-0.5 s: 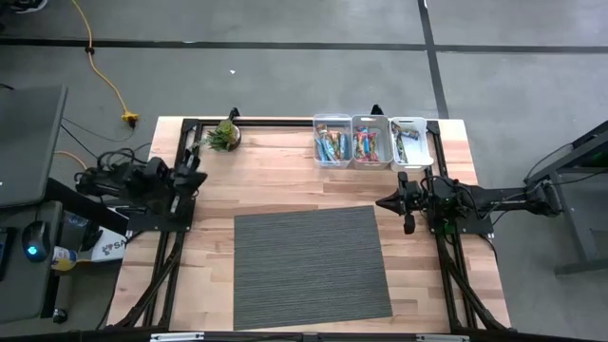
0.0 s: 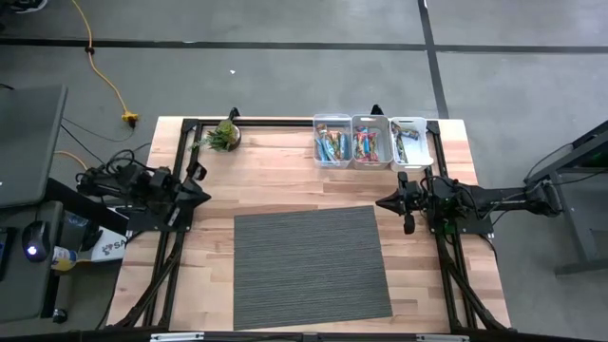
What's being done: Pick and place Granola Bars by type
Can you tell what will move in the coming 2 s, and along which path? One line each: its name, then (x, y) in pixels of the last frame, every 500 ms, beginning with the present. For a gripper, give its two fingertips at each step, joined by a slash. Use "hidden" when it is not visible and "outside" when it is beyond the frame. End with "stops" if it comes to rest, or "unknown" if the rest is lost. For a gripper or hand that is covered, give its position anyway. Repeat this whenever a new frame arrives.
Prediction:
robot's left gripper: (210, 197)/(210, 197) (214, 204)/(214, 204) (230, 216)/(230, 216) (236, 213)/(236, 213) (238, 216)/(238, 216)

